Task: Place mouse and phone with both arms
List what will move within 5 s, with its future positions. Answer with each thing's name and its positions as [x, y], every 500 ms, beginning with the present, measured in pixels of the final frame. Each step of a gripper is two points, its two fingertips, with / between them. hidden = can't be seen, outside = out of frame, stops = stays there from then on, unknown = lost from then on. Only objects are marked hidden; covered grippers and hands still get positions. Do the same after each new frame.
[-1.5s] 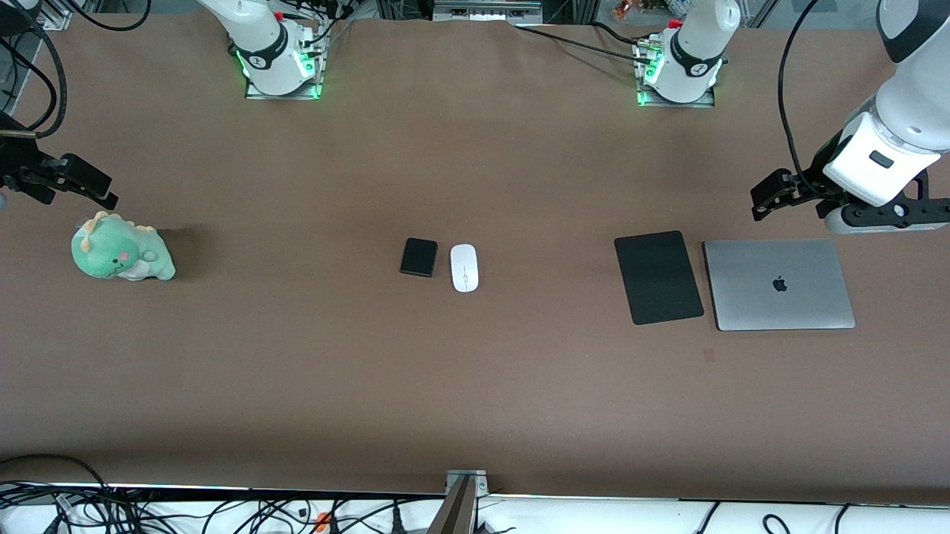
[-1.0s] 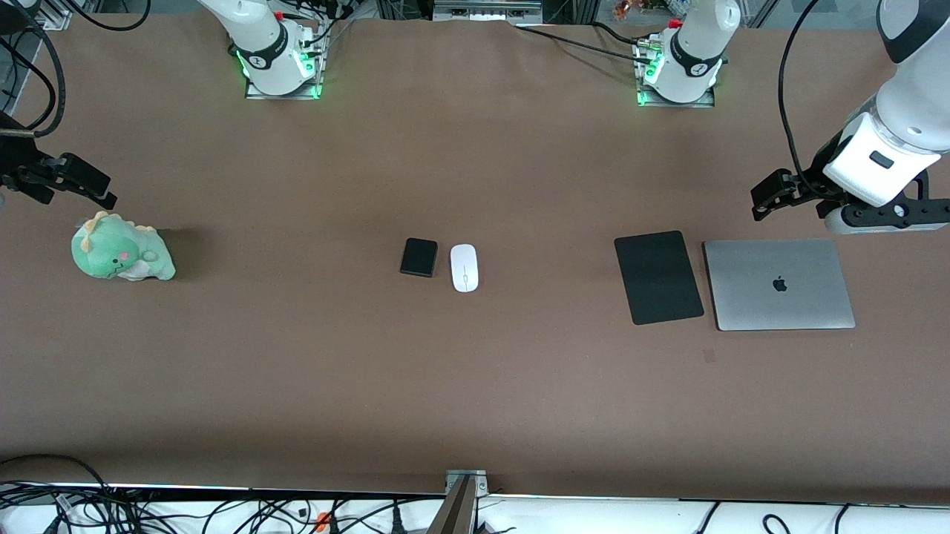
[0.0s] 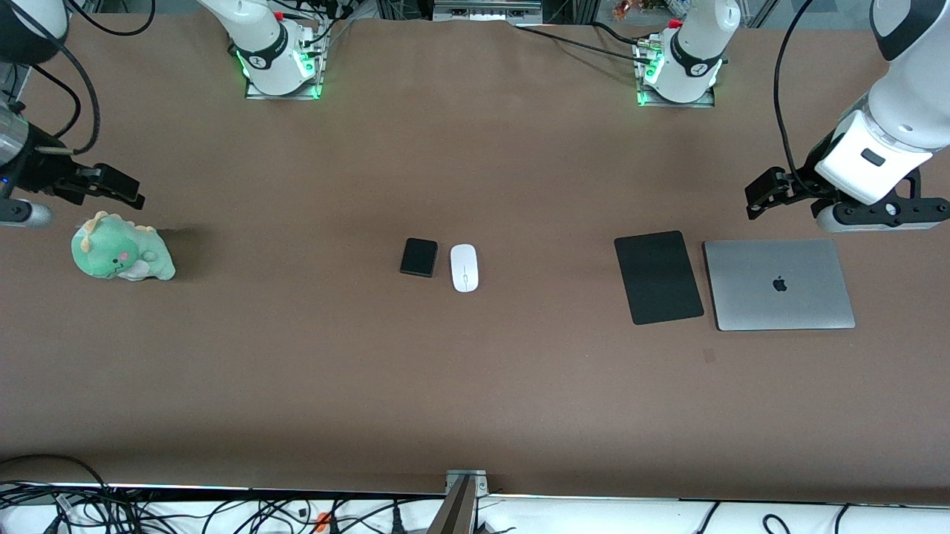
black phone: [419, 257] [419, 257] [419, 257] [419, 257] [419, 257] [419, 257] [419, 257] [419, 257] [417, 257] [399, 265] [321, 292]
robot's left gripper: [750, 214]/[810, 211] [736, 219]/[795, 218] [683, 239]/[734, 236] [599, 267]/[644, 262] [593, 271]/[637, 265] [590, 270]/[634, 264] [587, 269]/[631, 263] [584, 268]/[627, 262] [582, 269]/[626, 264] [582, 270]/[626, 264] [565, 262]/[609, 258]
robot's right gripper: [86, 201]/[141, 205] [150, 220]/[200, 228] [224, 243]/[270, 253] [310, 248]/[353, 262] [362, 249]/[400, 264] [397, 248]/[435, 258] [397, 252]/[434, 258] [399, 256]/[435, 261] [402, 258]/[432, 262] [381, 266]/[412, 269] [300, 299]/[334, 297]

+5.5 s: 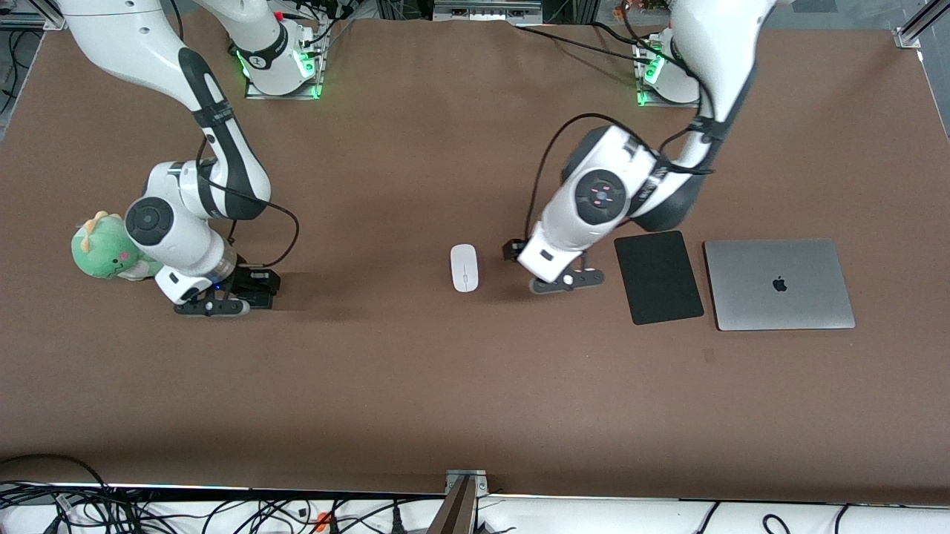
black phone: [252, 288] [237, 278] [221, 269] stops
white computer mouse: [465, 267] [465, 267] [465, 267] [465, 267] [466, 270] [470, 281] hidden hidden [663, 279] stops
robot's left gripper: [512, 257]/[553, 252] [454, 244]/[493, 238] [446, 256]/[484, 254] [441, 258]/[479, 256] [443, 260]/[480, 260] [456, 275]/[481, 276] [501, 284]/[527, 285] [587, 288]/[615, 291] [627, 274]/[653, 274] [656, 276]/[681, 274] [649, 278]/[687, 276]
robot's right gripper: [238, 291]/[271, 291] [210, 272]/[241, 273] [206, 269]/[237, 271] [202, 269]/[232, 271] [197, 270]/[234, 272] [182, 276]/[220, 277] [149, 265]/[191, 266] [119, 250]/[165, 251] [92, 226]/[142, 226] [78, 188]/[130, 189] [85, 171]/[139, 177]

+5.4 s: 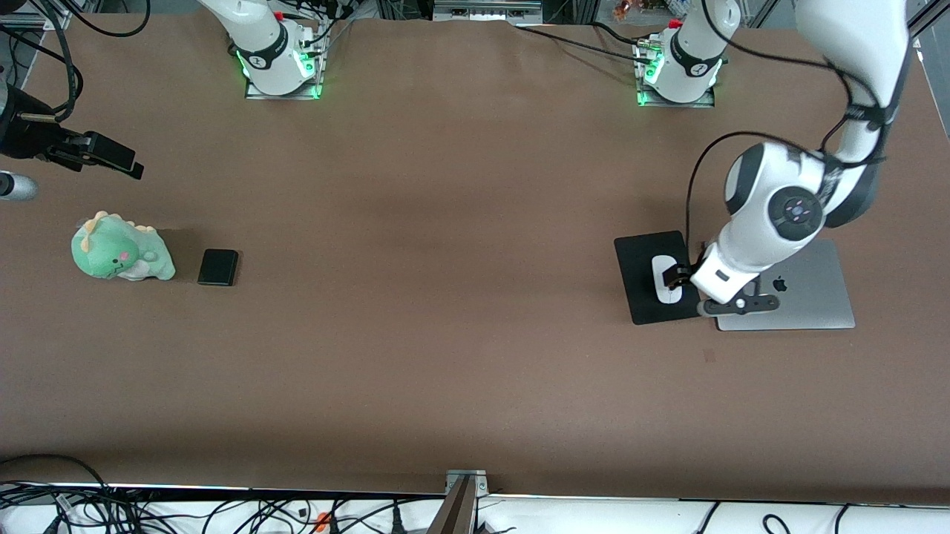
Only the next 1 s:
robot's left gripper: [671, 286]/[715, 283] [732, 244]/[788, 237] [751, 214]/[812, 207]

